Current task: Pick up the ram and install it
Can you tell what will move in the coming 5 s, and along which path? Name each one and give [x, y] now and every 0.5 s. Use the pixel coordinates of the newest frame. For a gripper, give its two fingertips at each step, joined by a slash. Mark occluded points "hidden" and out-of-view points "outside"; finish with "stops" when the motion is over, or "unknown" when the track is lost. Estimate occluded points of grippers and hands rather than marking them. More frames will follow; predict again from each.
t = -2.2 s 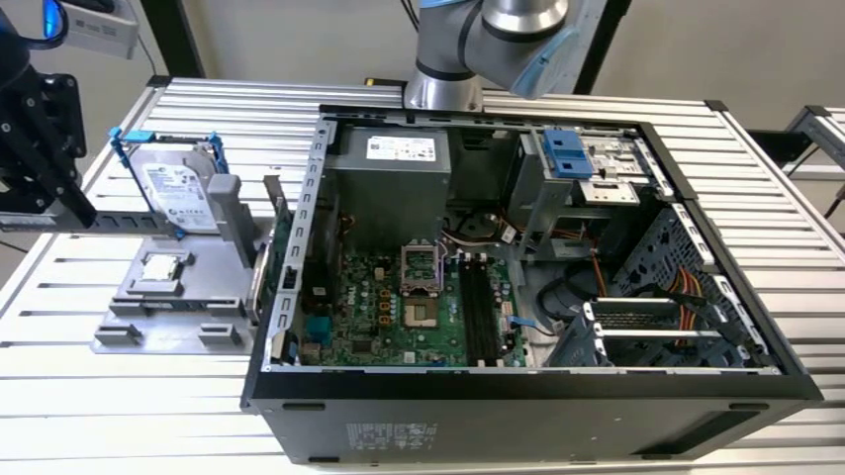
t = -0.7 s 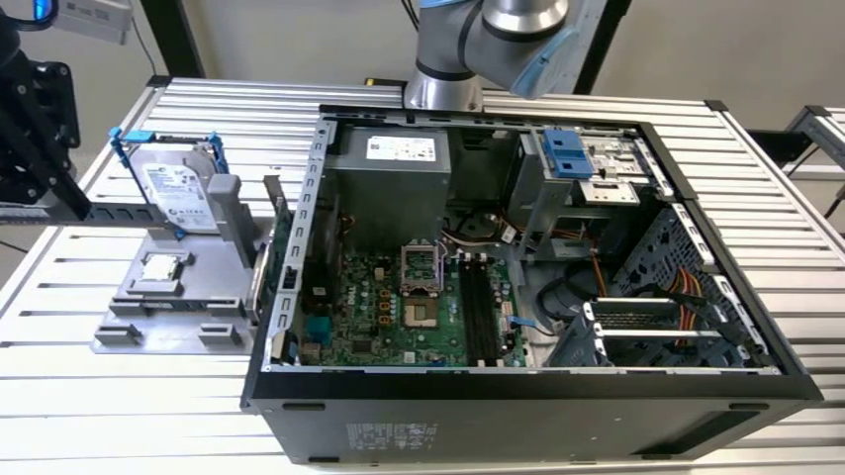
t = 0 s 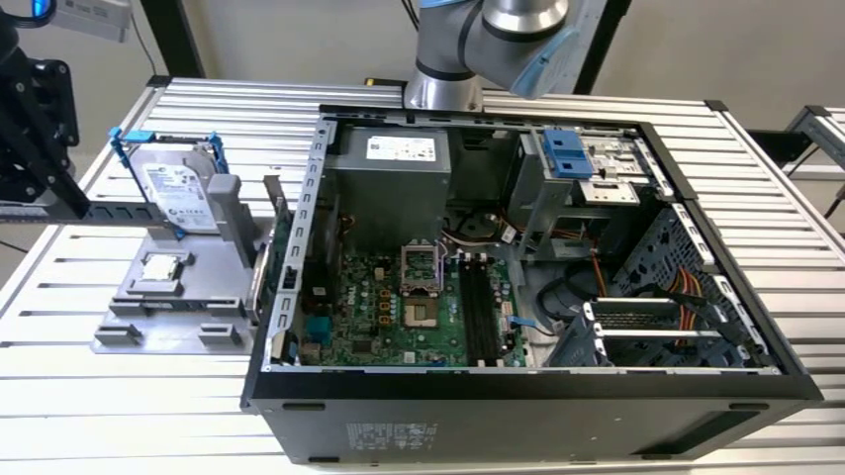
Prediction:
RAM stick: [70, 214] [72, 214] [76, 214] [85, 214] [94, 214] [103, 214] [107, 212] [110, 211] [116, 210] [125, 210] [132, 210]
gripper: [74, 209]/[74, 209] [74, 209]/[74, 209] [80, 209]/[80, 209] [91, 209]/[91, 209] [99, 209]/[99, 209] [107, 209]/[107, 209] [110, 208]/[110, 208] [113, 206]/[113, 206] [121, 207]/[121, 207] [129, 207]/[129, 207] [135, 207]/[135, 207]

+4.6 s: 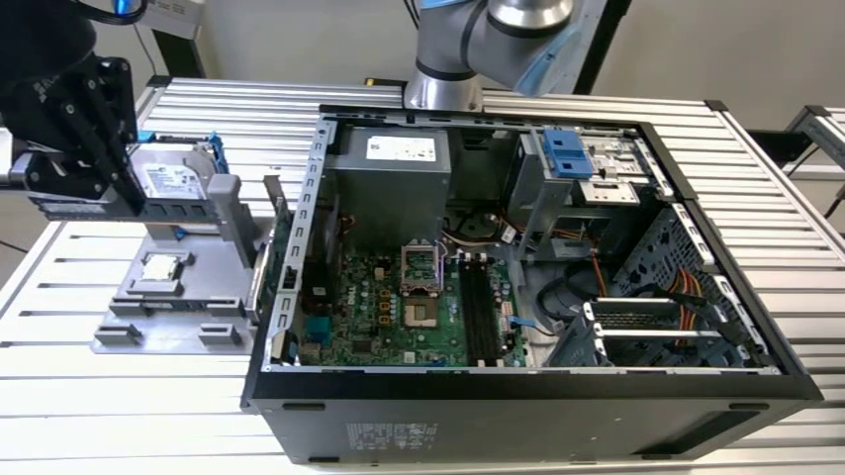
RAM stick: [127, 210] [133, 210] [141, 210] [149, 210] [155, 210] [161, 211] [166, 211] [173, 211] [180, 211] [186, 211] [192, 211]
gripper: [130, 207]/[130, 207] [136, 207]/[136, 207] [144, 207]/[144, 207] [152, 207]/[152, 207] [159, 207]/[159, 207] [165, 207]/[165, 207] [172, 207]/[172, 207] [178, 207]/[178, 207] [184, 207]/[184, 207] [191, 208]/[191, 208] [197, 208]/[197, 208]

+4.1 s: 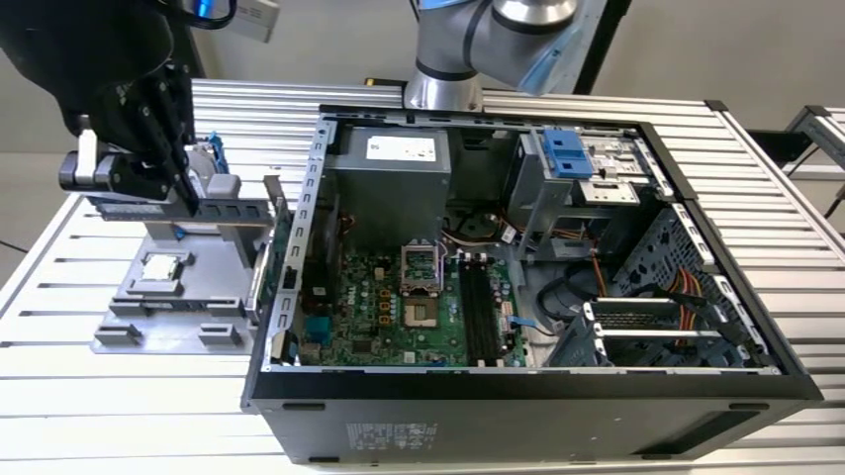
RAM stick: [181, 211] [187, 211] [193, 211] [200, 211] [206, 211] [213, 211] [220, 211] [227, 211] [234, 211] [240, 211] [247, 211]
gripper: [186, 207]/[186, 207] [192, 208]/[192, 208] [199, 208]/[199, 208] [205, 208]/[205, 208] [212, 208]/[212, 208] [219, 208]/[219, 208] [226, 208]/[226, 208] [233, 208]/[233, 208] [241, 208]/[241, 208] [248, 208]/[248, 208] [255, 209]/[255, 209]

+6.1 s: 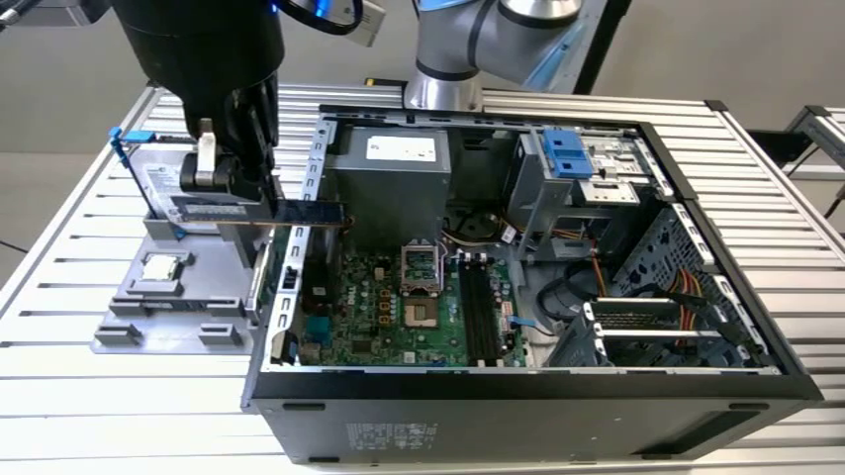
RAM stick: [259, 211] [265, 211] [272, 211] [280, 211] [288, 211] [297, 212] [306, 212] [315, 212] [323, 212] [331, 212] [339, 212]
gripper: [267, 209]/[267, 209] [272, 209]/[272, 209] [279, 209]/[279, 209] [287, 209]/[287, 209] [295, 209]/[295, 209] [302, 209]/[302, 209] [312, 209]/[312, 209] [321, 209]/[321, 209] [329, 210]/[329, 210] [337, 210]/[337, 210] [345, 210]/[345, 210]

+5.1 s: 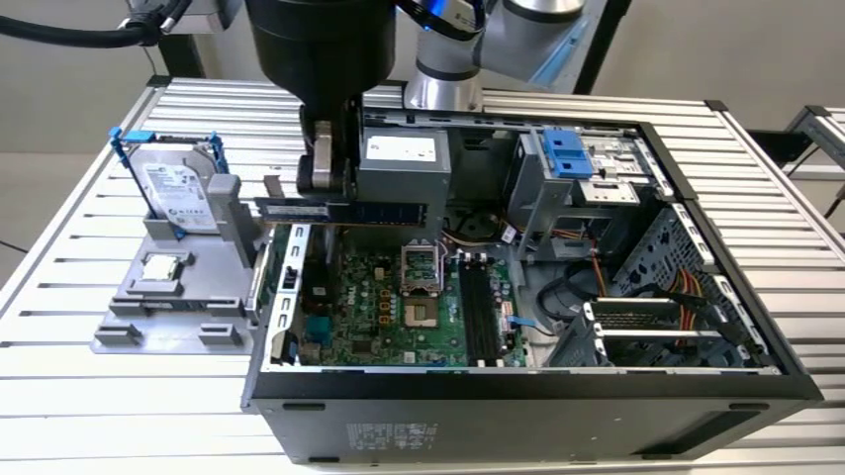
RAM stick: [341, 212] [348, 212] [356, 212] [364, 212] [368, 212] [372, 212] [375, 212] [379, 212] [384, 212] [391, 212] [399, 212]
gripper: [347, 210]/[347, 210] [355, 210]/[355, 210] [363, 210]/[363, 210] [370, 210]/[370, 210] [378, 210]/[378, 210] [383, 210]/[383, 210] [384, 210]/[384, 210] [386, 210]/[386, 210] [392, 211]/[392, 211] [399, 211]/[399, 211] [405, 211]/[405, 211]

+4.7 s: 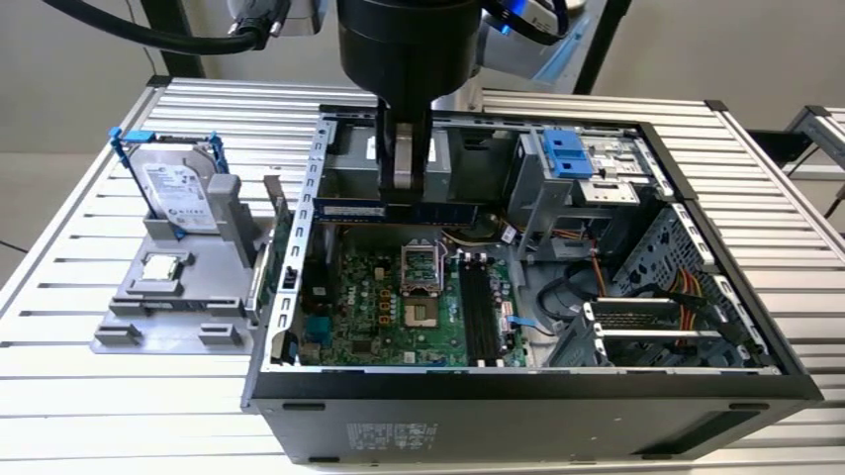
RAM stick: [395, 212] [400, 212] [401, 212] [408, 212] [417, 212] [428, 212] [440, 212] [449, 213] [458, 214] [466, 214] [477, 215]
gripper: [402, 211]/[402, 211] [406, 211]/[406, 211] [406, 211]/[406, 211] [412, 211]/[412, 211] [422, 211]/[422, 211] [433, 212]/[433, 212] [442, 212]/[442, 212] [451, 213]/[451, 213] [460, 213]/[460, 213] [469, 214]/[469, 214] [478, 214]/[478, 214]

